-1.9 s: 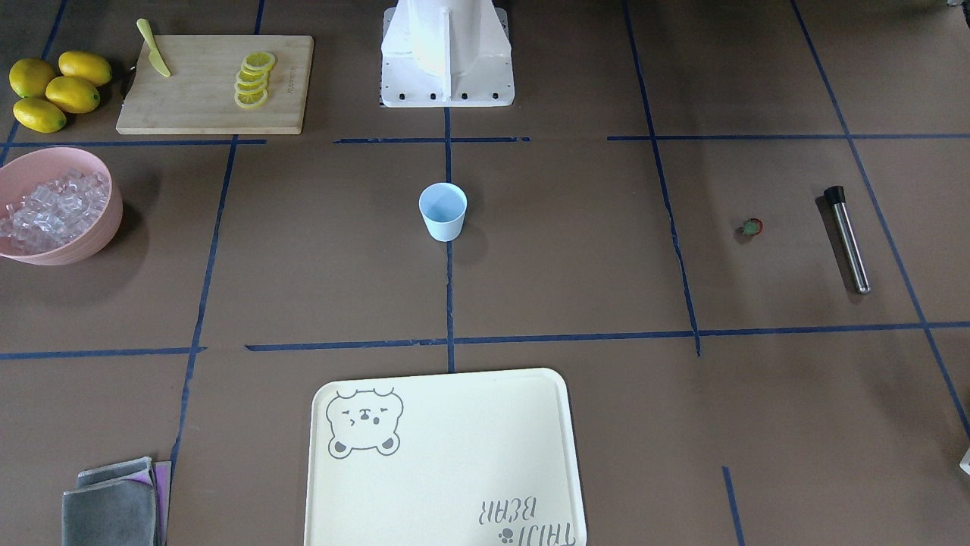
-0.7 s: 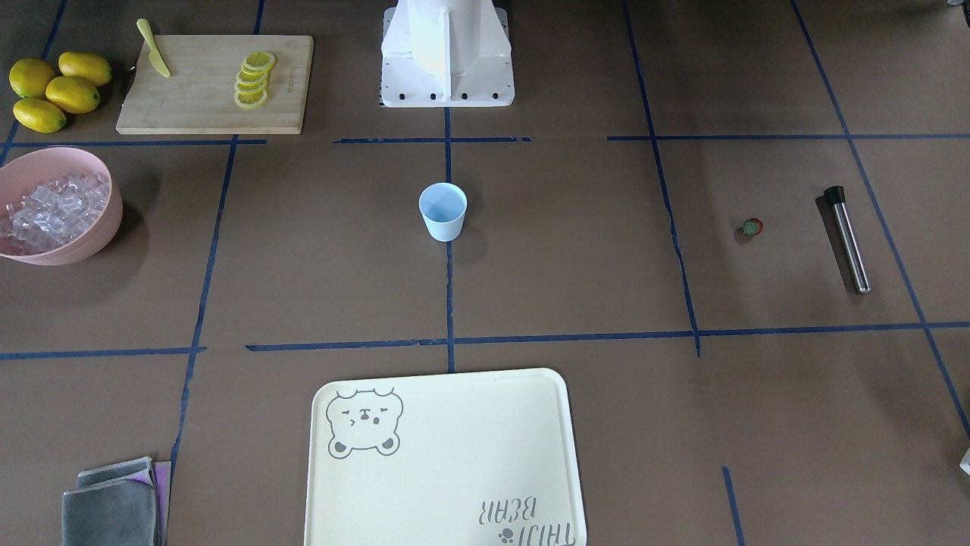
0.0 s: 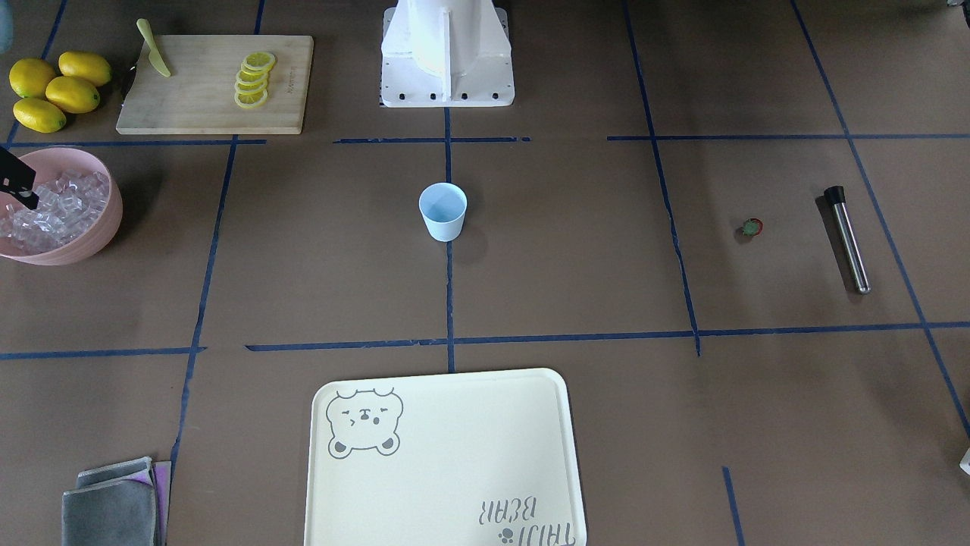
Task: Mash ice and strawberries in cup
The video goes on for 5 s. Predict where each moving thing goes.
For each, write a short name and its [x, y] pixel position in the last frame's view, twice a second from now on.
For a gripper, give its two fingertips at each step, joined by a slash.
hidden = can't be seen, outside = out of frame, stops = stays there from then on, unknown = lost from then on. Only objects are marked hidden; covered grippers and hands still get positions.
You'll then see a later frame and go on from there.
clear ice cube: [44, 221] [44, 221] [44, 221] [44, 221] [44, 221] [44, 221] [109, 219] [175, 216] [260, 210] [351, 203] [443, 196]
robot's right gripper: [25, 205]/outside [58, 223]/outside [61, 224]/[4, 230] [61, 222]/[12, 226] [56, 220]/[22, 223] [50, 219]/[34, 221] [64, 223]/[47, 227] [163, 218]/[147, 223] [333, 199]/[317, 201] [433, 192]/[419, 193] [448, 199]/[434, 200]

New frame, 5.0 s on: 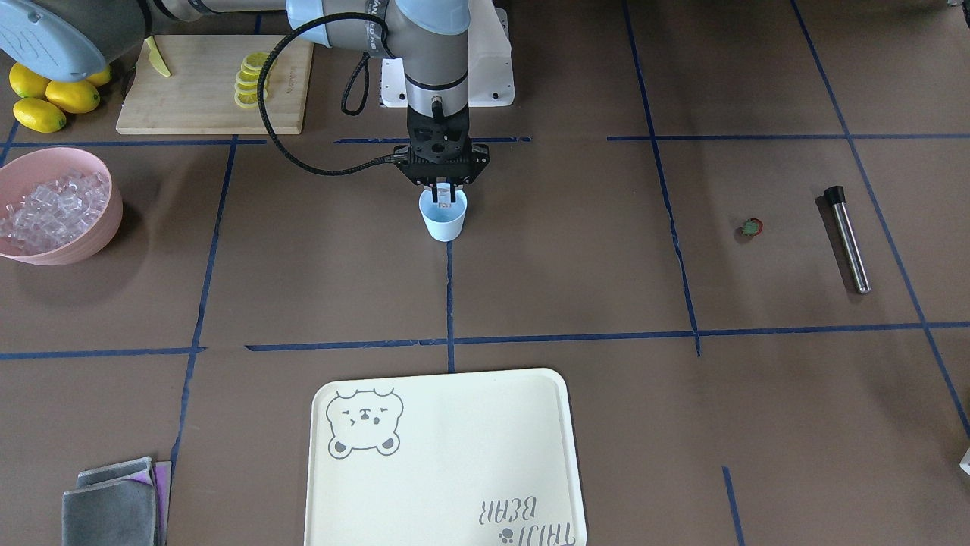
clear ice cube: [443, 196] [444, 210] stops
robot's right gripper: [448, 199]/[434, 200] [460, 196]/[418, 197] [445, 204]/[388, 205] [315, 199]/[252, 206] [161, 178]/[93, 197] [94, 184]/[31, 207] [76, 200]/[21, 221] [88, 198]/[41, 216] [86, 196]/[42, 213] [79, 200]/[54, 210] [73, 204]/[56, 210]

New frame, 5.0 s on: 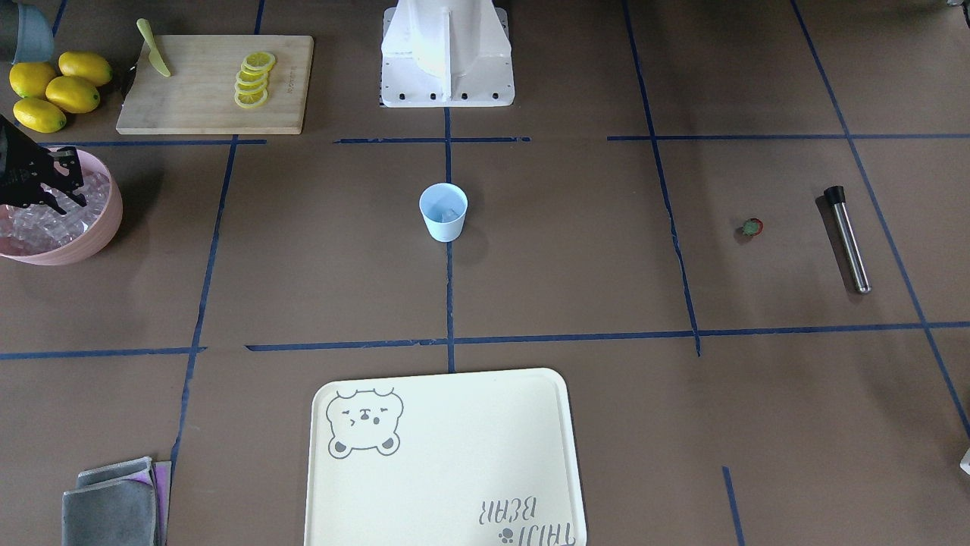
clear ice cube: [73, 208] [120, 208] [199, 203] [341, 187] [402, 190] [423, 201] [445, 213] stops
robot's right gripper: [73, 204]/[56, 210] [89, 203]/[71, 208] [230, 212]/[212, 214] [368, 194]/[350, 194] [444, 192]/[428, 191] [455, 200]/[435, 197] [465, 200]/[411, 195] [350, 191]/[287, 193] [175, 171]/[104, 181] [73, 170]/[4, 183] [42, 178]/outside

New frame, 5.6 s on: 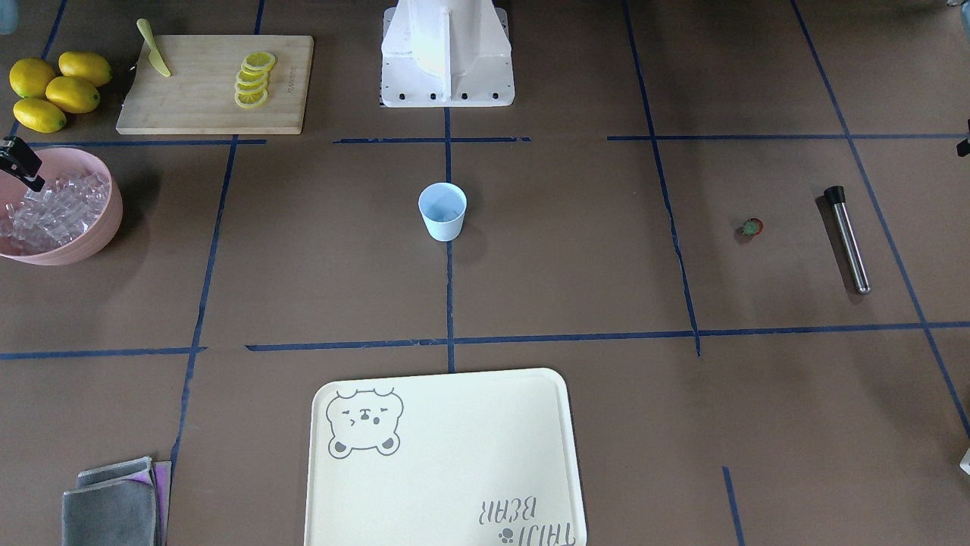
clear ice cube: [35, 194] [35, 194] [35, 194] [35, 194] [39, 194] [87, 200] [140, 210] [348, 200] [428, 192] [441, 195] [442, 203]
robot's right gripper: [31, 187]/outside [40, 187]/[6, 183] [43, 189]/[13, 186] [39, 192]/[13, 189] [41, 193]/[27, 192] [87, 203]/[72, 205] [225, 210]/[210, 213] [376, 198]/[362, 199] [442, 194]/[429, 194] [450, 191]/[428, 191] [465, 187]/[410, 187]

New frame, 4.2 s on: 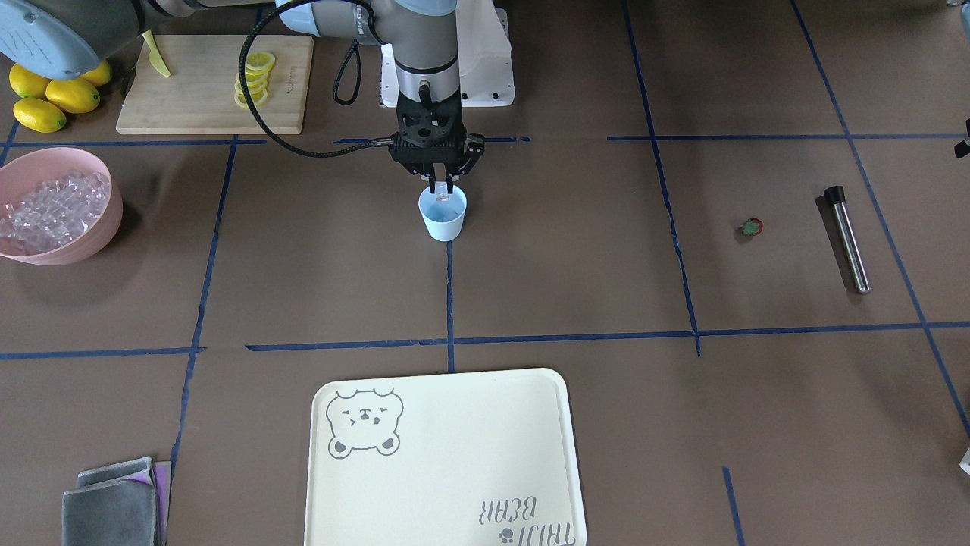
clear ice cube: [441, 190] [442, 198] [442, 206] stops
robot's left gripper: outside/[957, 156] outside/[957, 156] outside/[957, 156] outside/[957, 156] outside/[959, 159] outside/[964, 170] outside/[968, 189] [937, 224]/[881, 201] [840, 229]/[787, 218] [800, 229]/[750, 221] [788, 231]/[740, 223]
robot's right gripper: [445, 191]/[432, 191] [455, 191]/[422, 191] [464, 189]/[408, 188] [412, 221]/[351, 218] [225, 253]/[153, 258] outside outside outside stops

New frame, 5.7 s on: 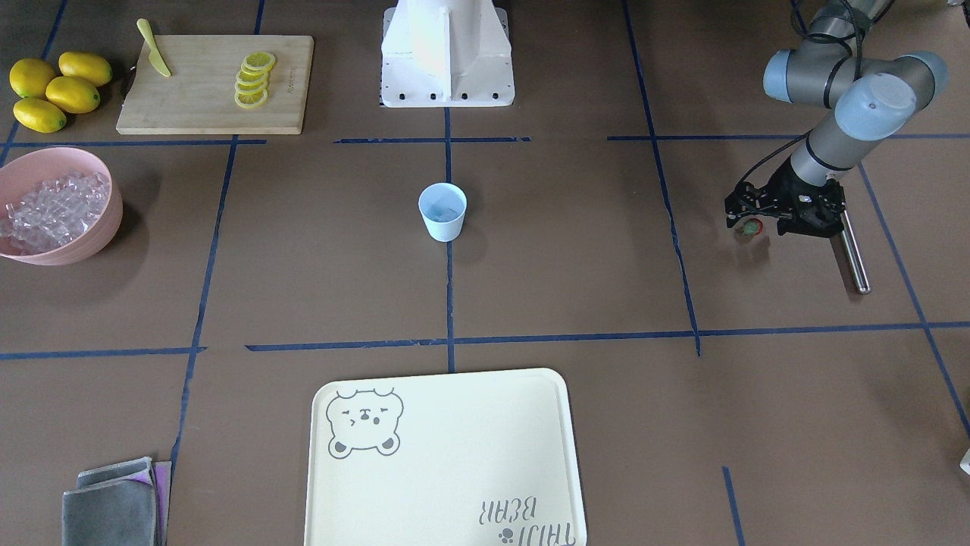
red strawberry with green top: [752, 228] [752, 228] [748, 225] [729, 217] [682, 208] [582, 189] [487, 176] [451, 183] [437, 193] [445, 206] [450, 215]
robot's left gripper: [770, 233]/[723, 226] [766, 232]/[721, 226] [751, 229]/[733, 226] [737, 217]/[720, 214] [669, 205]/[650, 204] [548, 173]/[528, 173] [454, 174]/[434, 176] [434, 181]/[415, 183] [442, 184]/[423, 186] [454, 177]/[408, 181] [525, 169]/[469, 165]

